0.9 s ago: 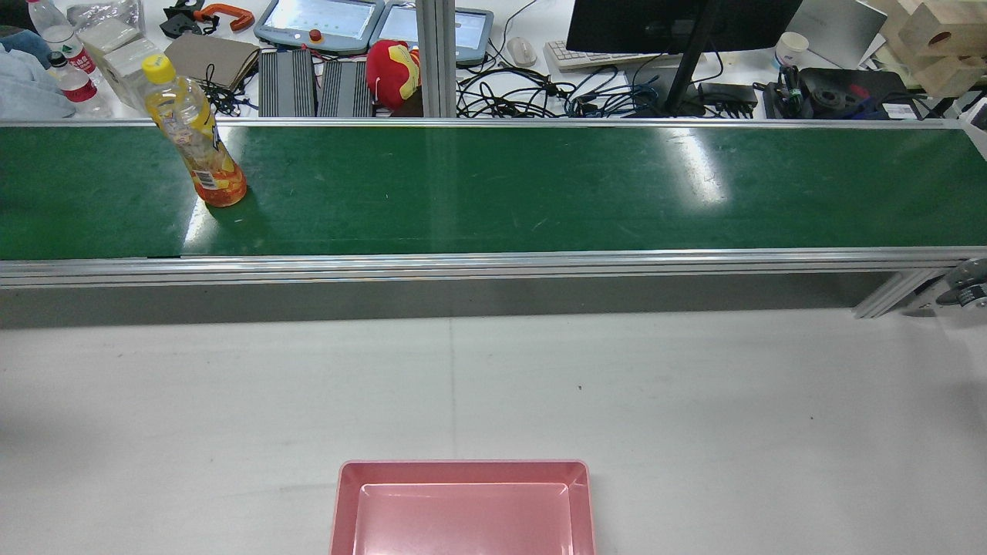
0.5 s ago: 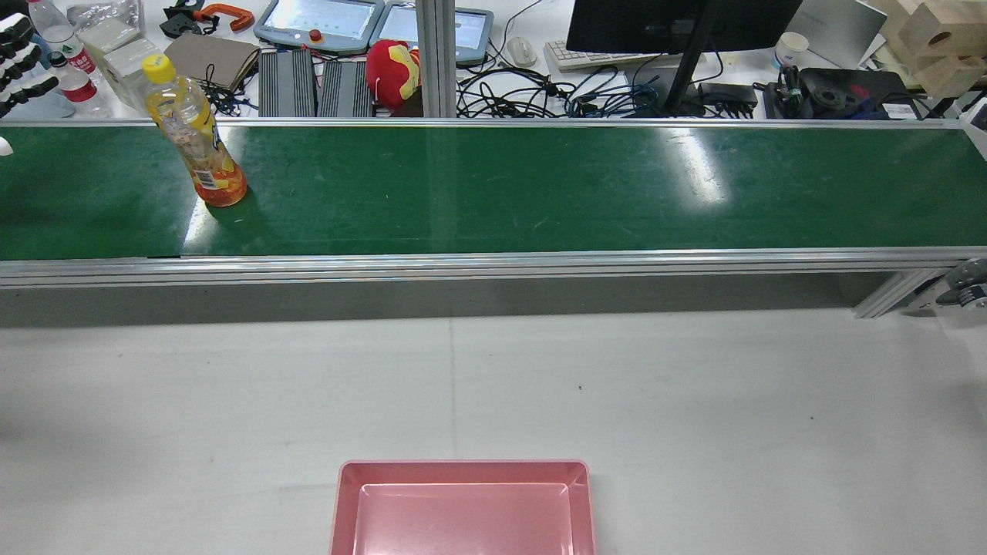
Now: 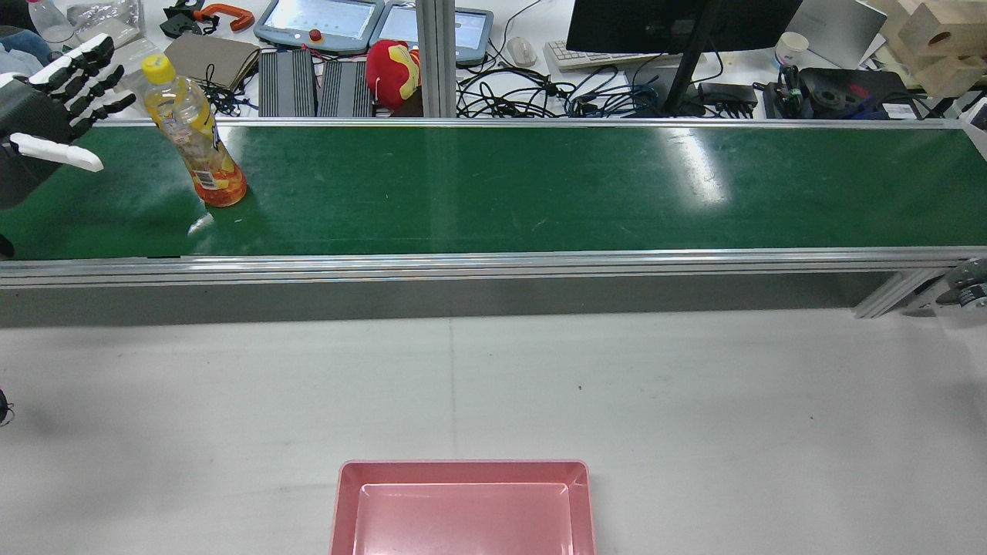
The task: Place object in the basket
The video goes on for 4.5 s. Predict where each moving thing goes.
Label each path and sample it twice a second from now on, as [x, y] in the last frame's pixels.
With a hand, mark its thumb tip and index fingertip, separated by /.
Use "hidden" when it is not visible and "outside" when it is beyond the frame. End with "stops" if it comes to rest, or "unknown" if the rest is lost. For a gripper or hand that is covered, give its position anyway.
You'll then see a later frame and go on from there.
yellow-capped drink bottle: [194, 136] [194, 136] [194, 136] [199, 136] [211, 134] [207, 137] [268, 184] [334, 286] [401, 393] [467, 500]
five-fingered robot hand: [99, 165]/[106, 39] [156, 159]/[161, 40] [178, 159]/[184, 45] [214, 166]/[221, 55] [247, 147]/[260, 87] [227, 146]/[244, 125] [279, 202]/[303, 184] [350, 315]/[387, 276] [422, 433]/[472, 372] [493, 551]/[558, 468]

